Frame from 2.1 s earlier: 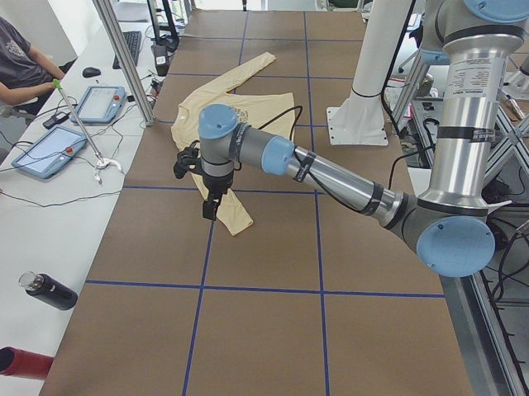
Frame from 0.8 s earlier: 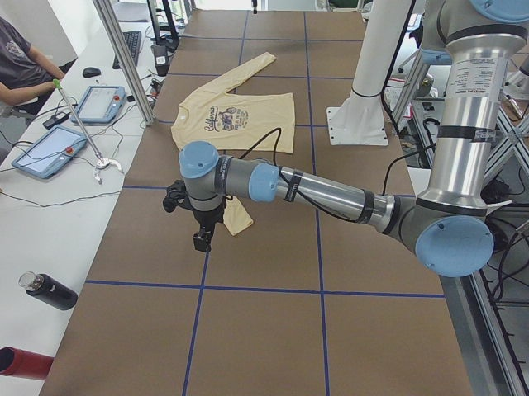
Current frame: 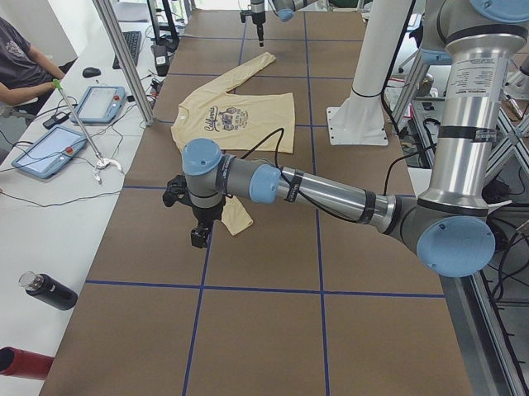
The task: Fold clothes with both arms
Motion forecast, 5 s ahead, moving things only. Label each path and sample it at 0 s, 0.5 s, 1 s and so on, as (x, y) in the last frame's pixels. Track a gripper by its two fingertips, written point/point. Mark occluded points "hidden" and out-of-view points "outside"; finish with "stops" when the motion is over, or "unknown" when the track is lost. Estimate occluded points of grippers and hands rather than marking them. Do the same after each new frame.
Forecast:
robot's right gripper: (262, 48)/(262, 41) (265, 53)/(267, 46) (265, 56)/(268, 49) (266, 57)/(269, 52) (267, 55)/(268, 55) (257, 51)/(257, 51) (234, 69)/(234, 69) (213, 89)/(213, 89) (210, 102)/(211, 102) (203, 120)/(203, 120) (206, 131)/(206, 131)

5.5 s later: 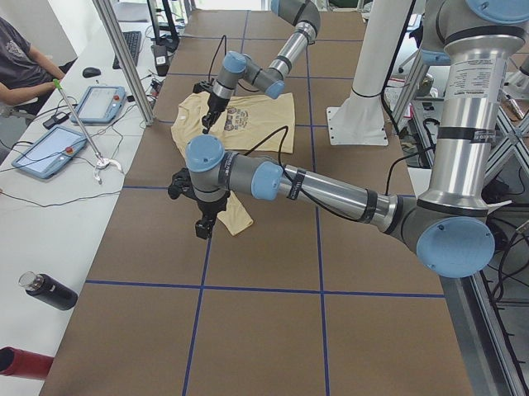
yellow long-sleeve printed shirt: (226, 137) (226, 137) (226, 137) (226, 137) (226, 137) (226, 137) (227, 136) (227, 134) (228, 128) (230, 120) (230, 119)
robot's left gripper: (209, 235)/(223, 211) (212, 237)/(225, 213) (221, 237)/(229, 215) (231, 244)/(238, 225) (233, 240)/(238, 226) (229, 238)/(234, 226) (232, 229)/(232, 229) (231, 185)/(231, 185) (217, 110)/(217, 110) (216, 67)/(216, 67) (217, 65)/(217, 65)
robot's right gripper: (205, 134)/(205, 134) (202, 135)/(204, 134) (196, 132)/(205, 126) (196, 124)/(205, 119) (197, 110)/(206, 107) (201, 76)/(208, 75) (202, 70)/(209, 70) (209, 58)/(216, 57) (221, 49)/(225, 47) (223, 45)/(227, 41) (224, 44)/(228, 40)

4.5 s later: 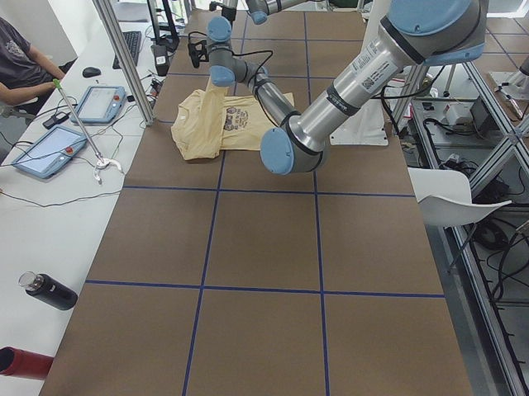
robot's left gripper: (216, 67)/(216, 67) (218, 65)/(218, 65) (215, 65)/(215, 65) (214, 63)/(213, 61) (217, 68)/(212, 52) (224, 96)/(223, 79) (226, 121)/(226, 104) (225, 129)/(225, 112) stops
robot's right gripper: (223, 45)/(227, 41) (224, 44)/(228, 40) (224, 45)/(228, 40) (226, 45)/(230, 41) (228, 51)/(233, 47) (244, 74)/(253, 72) (276, 92)/(285, 89) (289, 96)/(297, 92) (291, 97)/(298, 93) (291, 97)/(298, 94) (291, 96)/(294, 95)

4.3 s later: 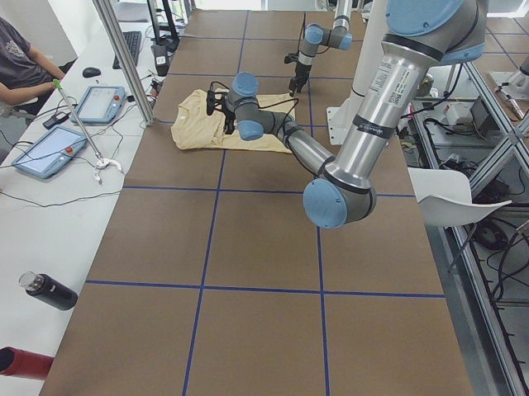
robot's left gripper: (225, 131)/(226, 114) (225, 132)/(226, 115) (225, 132)/(226, 115) (237, 139)/(235, 121) (278, 148)/(273, 132) (294, 150)/(290, 138) (297, 151)/(294, 140) (297, 149)/(295, 143) (295, 142)/(295, 142) (305, 138)/(305, 138) (318, 128)/(318, 128)
robot's right gripper: (291, 97)/(298, 94) (291, 97)/(296, 94) (291, 94)/(291, 94) (292, 90)/(292, 90) (298, 88)/(298, 88) (298, 88)/(298, 88) (298, 88)/(298, 88) (298, 88)/(298, 88) (298, 88)/(298, 88) (303, 86)/(303, 86) (315, 79)/(315, 79)

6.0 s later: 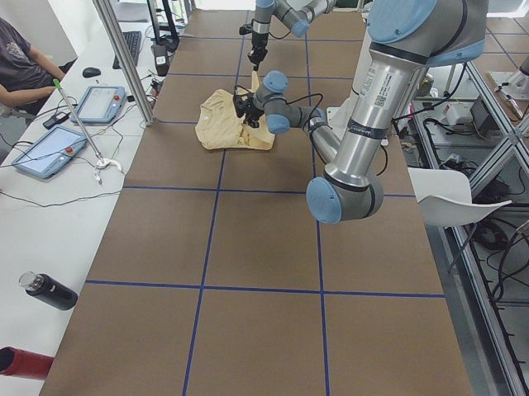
robot's left gripper: (236, 126)/(236, 125) (219, 129)/(219, 129) (210, 138)/(210, 138) (208, 143)/(208, 143) (203, 145)/(203, 142) (191, 141)/(191, 138) (190, 141)/(190, 137) (191, 143)/(191, 138) (192, 146)/(192, 142) stops
robot's right gripper: (248, 72)/(248, 72) (225, 73)/(225, 73) (219, 82)/(219, 82) (217, 88)/(217, 88) (211, 87)/(213, 86) (208, 80)/(218, 74) (233, 76)/(244, 73) (252, 86)/(264, 84) (254, 89)/(266, 88) (255, 95)/(267, 93) (255, 97)/(266, 95)

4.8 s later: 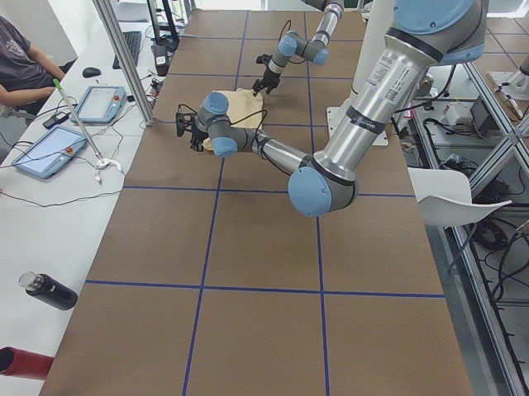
yellow long-sleeve printed shirt: (230, 120) (231, 119) (233, 118) (244, 115) (256, 112) (266, 111) (274, 111) stops
robot's left gripper: (193, 148)/(193, 143) (193, 148)/(193, 143) (193, 148)/(193, 143) (196, 142)/(195, 137) (202, 137)/(202, 131) (227, 127)/(226, 119) (258, 136)/(256, 127) (270, 143)/(268, 134) (271, 145)/(269, 137) stops
robot's right gripper: (255, 97)/(267, 95) (256, 97)/(263, 96) (260, 93)/(260, 93) (283, 89)/(284, 88) (314, 95)/(315, 94) (304, 86)/(313, 82) (267, 71)/(278, 66) (248, 72)/(259, 66) (245, 73)/(257, 67) stops

